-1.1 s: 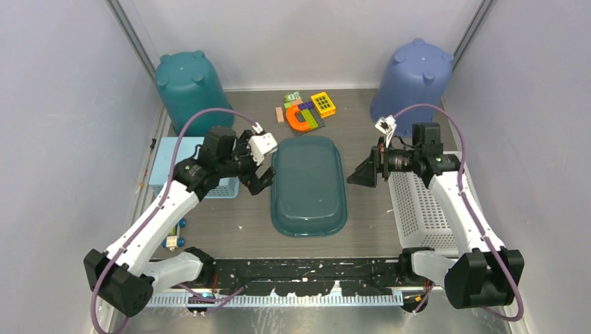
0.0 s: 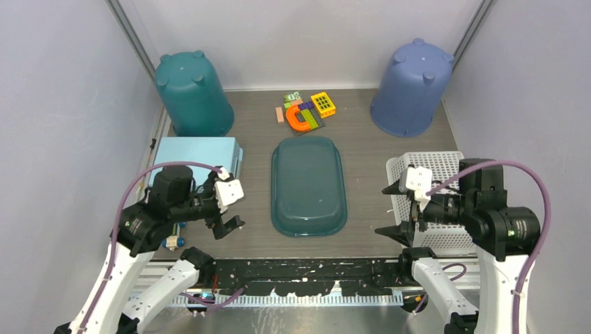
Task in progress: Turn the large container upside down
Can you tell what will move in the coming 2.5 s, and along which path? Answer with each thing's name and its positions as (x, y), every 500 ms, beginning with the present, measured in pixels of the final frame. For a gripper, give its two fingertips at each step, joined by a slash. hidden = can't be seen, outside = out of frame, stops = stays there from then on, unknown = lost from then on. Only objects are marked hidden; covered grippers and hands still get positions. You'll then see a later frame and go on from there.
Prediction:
robot's left gripper: (236, 189)/(246, 221) (232, 203)/(240, 238) (234, 210)/(241, 245) (235, 209)/(242, 244) (235, 205)/(243, 239) (227, 203)/(234, 240)
robot's right gripper: (376, 227)/(382, 190) (377, 247)/(383, 206) (377, 255)/(384, 214) (366, 223)/(372, 197) (354, 227)/(358, 200) (386, 273)/(385, 231)

